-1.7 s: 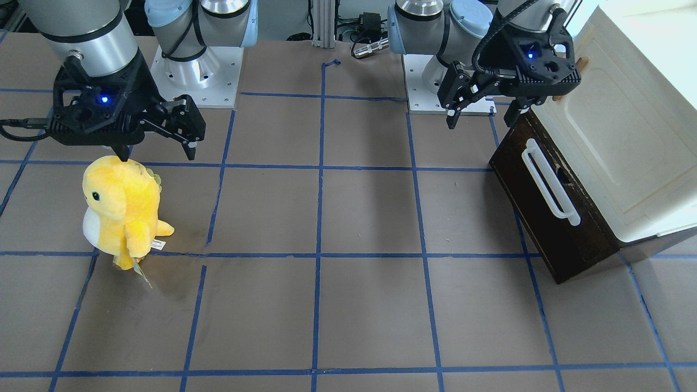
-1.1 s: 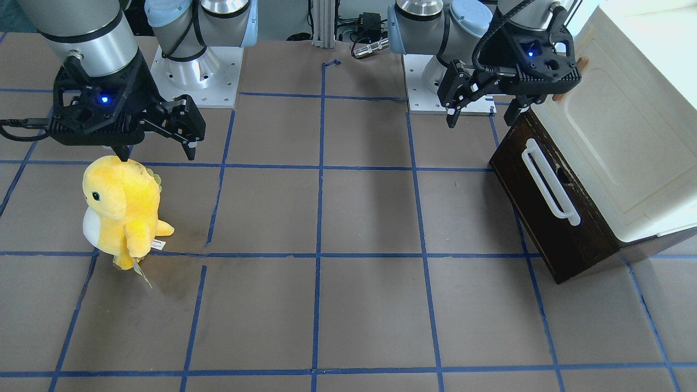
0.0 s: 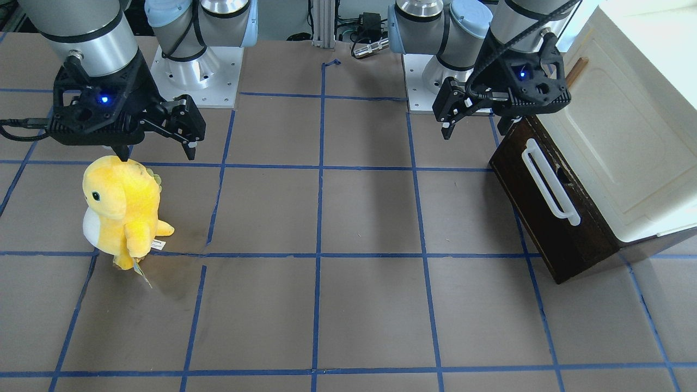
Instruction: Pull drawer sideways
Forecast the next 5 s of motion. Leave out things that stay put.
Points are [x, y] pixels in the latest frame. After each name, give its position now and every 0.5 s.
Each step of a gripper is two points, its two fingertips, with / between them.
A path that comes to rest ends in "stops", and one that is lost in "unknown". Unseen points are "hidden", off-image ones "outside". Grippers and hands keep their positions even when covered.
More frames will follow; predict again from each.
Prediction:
robot's left gripper: [497, 132]/[447, 136] [478, 137]/[431, 150] [488, 148]/[446, 164] [501, 166]/[464, 182] [520, 170]/[486, 185] [543, 171]/[508, 183] [554, 171]/[520, 184] [555, 174]/[525, 186] [549, 178]/[535, 183] stops

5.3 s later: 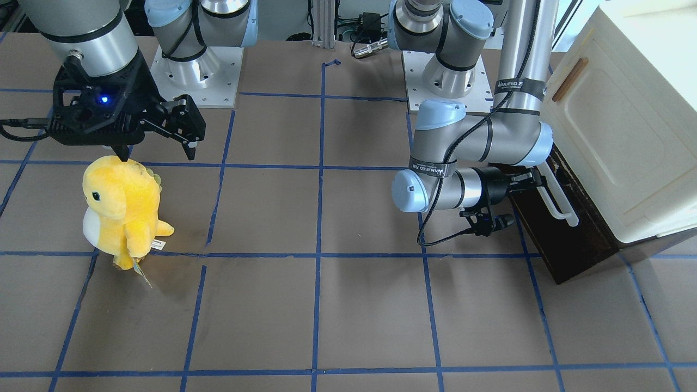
dark wooden drawer with white handle: [600, 183] [596, 184] [592, 185] [586, 186] [581, 187] [575, 189] [569, 190] [565, 190] [564, 191] stops
robot's left gripper: [544, 180]/[536, 183] [541, 180]/[533, 183] [536, 180]/[528, 183] [531, 181]/[524, 184] [524, 182]/[517, 185] [514, 183]/[507, 186] [508, 184]/[501, 187] [503, 185]/[496, 188] stops

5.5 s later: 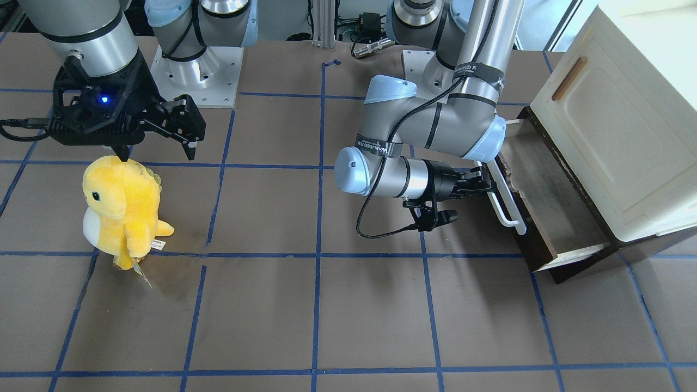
robot's left gripper: [495, 187]/[488, 190] [491, 187]/[484, 190] [487, 187]/[480, 190] [484, 187]/[477, 190] [491, 182]/[464, 193] [492, 171]/[455, 184] [497, 127]/[448, 139] [493, 99]/[441, 108] [519, 100]/[466, 105] [518, 103]/[466, 107] [506, 113]/[455, 115]

